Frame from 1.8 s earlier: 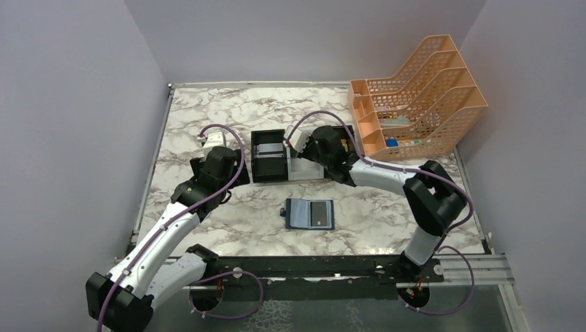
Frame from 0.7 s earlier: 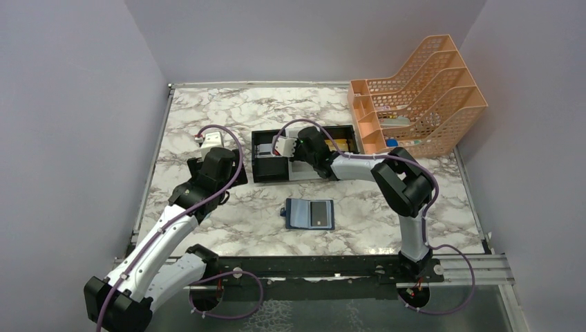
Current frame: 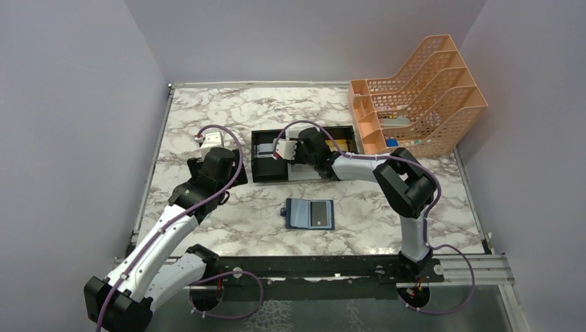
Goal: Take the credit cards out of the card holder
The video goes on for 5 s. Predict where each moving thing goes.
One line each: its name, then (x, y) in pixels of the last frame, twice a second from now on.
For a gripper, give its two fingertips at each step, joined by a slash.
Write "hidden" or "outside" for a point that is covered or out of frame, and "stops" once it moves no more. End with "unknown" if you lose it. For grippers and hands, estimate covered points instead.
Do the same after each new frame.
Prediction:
robot's left gripper: (210, 176)/(239, 170) (213, 176)/(242, 171) (238, 174)/(263, 173) (282, 191)/(300, 193) (307, 205)/(319, 208) (310, 208)/(318, 209) (309, 213)/(314, 213) (309, 213)/(313, 213) stops
robot's right gripper: (300, 151)/(301, 143) (301, 142)/(308, 130) (317, 172)/(334, 167) (323, 201)/(335, 202) (327, 209)/(334, 210) (321, 208)/(325, 209) (320, 210)/(324, 211) (323, 212)/(327, 212) (324, 213)/(329, 213) (326, 210)/(332, 210) (318, 213)/(322, 213)

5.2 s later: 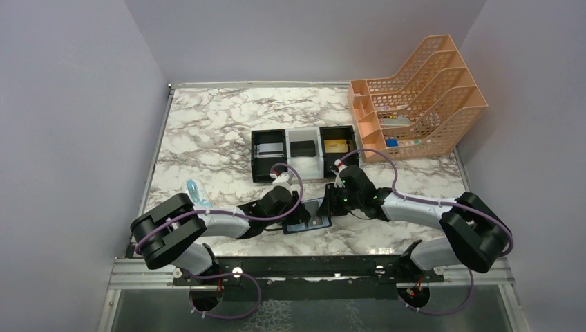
robot's right gripper: (318, 213)/(323, 212) (318, 207)/(323, 206) (314, 212)/(319, 211) (313, 211)/(318, 211) (313, 211)/(317, 211) (314, 211)/(318, 210) (309, 214)/(313, 213) (307, 213)/(311, 212) (306, 212)/(311, 211) (311, 212)/(316, 211) (308, 216)/(313, 215)

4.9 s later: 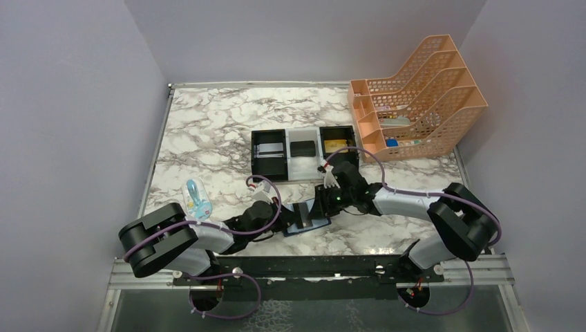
black credit card: (302, 216) (302, 216) (294, 215) (283, 208) (283, 210) (287, 202) (291, 195) (291, 200) stops
robot's left gripper: (299, 215)/(299, 215) (299, 216)/(300, 216) (292, 214)/(292, 214) (280, 209)/(281, 209) (281, 211)/(281, 211) (292, 208)/(292, 208) (289, 197)/(289, 197) stops
robot's right gripper: (309, 216)/(313, 215) (306, 215)/(311, 214) (312, 209)/(317, 208) (308, 209)/(313, 207) (307, 212)/(312, 211) (325, 193)/(341, 189) (329, 194)/(348, 188) (313, 208)/(316, 203) (304, 206)/(303, 204) (294, 200)/(293, 199) (293, 200)/(293, 200)

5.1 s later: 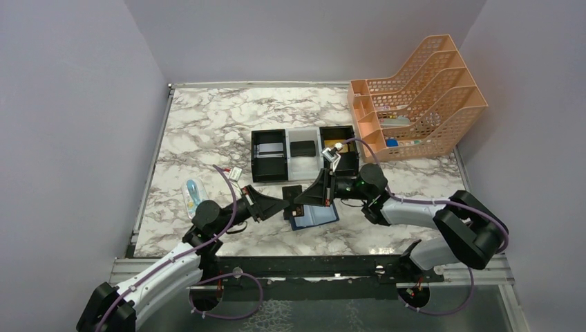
black credit card: (293, 201) (309, 188) (313, 165) (308, 149) hidden hidden hidden hidden hidden (302, 149) (302, 149)
robot's left gripper: (288, 201)/(289, 201) (273, 186)/(291, 188) (238, 180)/(265, 180) (222, 181)/(250, 178) (223, 184)/(252, 181) (222, 184)/(251, 182) (223, 184)/(251, 182) (223, 185)/(252, 183) (223, 185)/(252, 183) (223, 185)/(252, 183) (235, 186)/(263, 187)
robot's right gripper: (294, 201)/(294, 200) (311, 186)/(311, 185) (318, 166)/(319, 166) (310, 150)/(311, 149) (303, 144)/(304, 143) (299, 145)/(300, 143) (299, 147)/(300, 142) (301, 150)/(303, 144) (304, 152)/(306, 144) (303, 135)/(315, 123) (317, 185)/(331, 182)

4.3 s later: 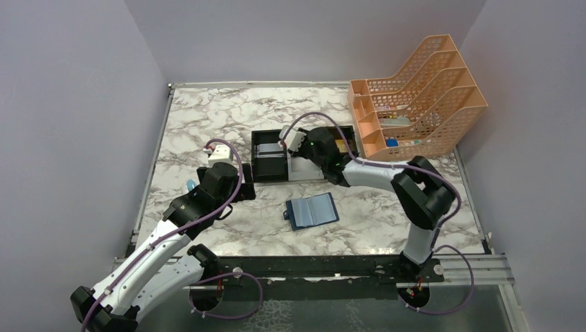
robot's left gripper: (223, 185)/(252, 183) (227, 185)/(256, 185) (258, 201)/(280, 202) (280, 215)/(301, 215) (282, 210)/(295, 210) (283, 211)/(293, 211) (283, 212)/(291, 212) (284, 212)/(291, 213) (284, 213)/(291, 213) (283, 212)/(293, 213) (281, 210)/(299, 211)
robot's right gripper: (300, 142)/(305, 133) (315, 160)/(330, 155) (321, 200)/(335, 198) (324, 204)/(337, 202) (324, 208)/(333, 207) (324, 210)/(330, 209) (322, 209)/(327, 208) (314, 209)/(318, 209) (301, 216)/(306, 215) (307, 196)/(315, 194) (322, 204)/(332, 202)

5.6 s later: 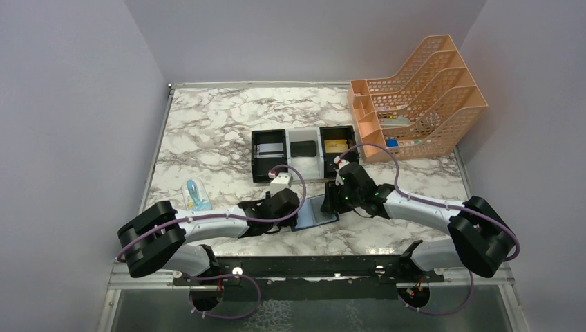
robot's right gripper: (322, 209)/(330, 207) (321, 210)/(327, 208) (322, 209)/(330, 208) (321, 210)/(330, 208) (319, 209)/(328, 207) (313, 211)/(322, 208) (322, 208)/(332, 206) (323, 210)/(331, 207) (322, 211)/(329, 209) (315, 208)/(322, 206) (305, 214)/(311, 212)

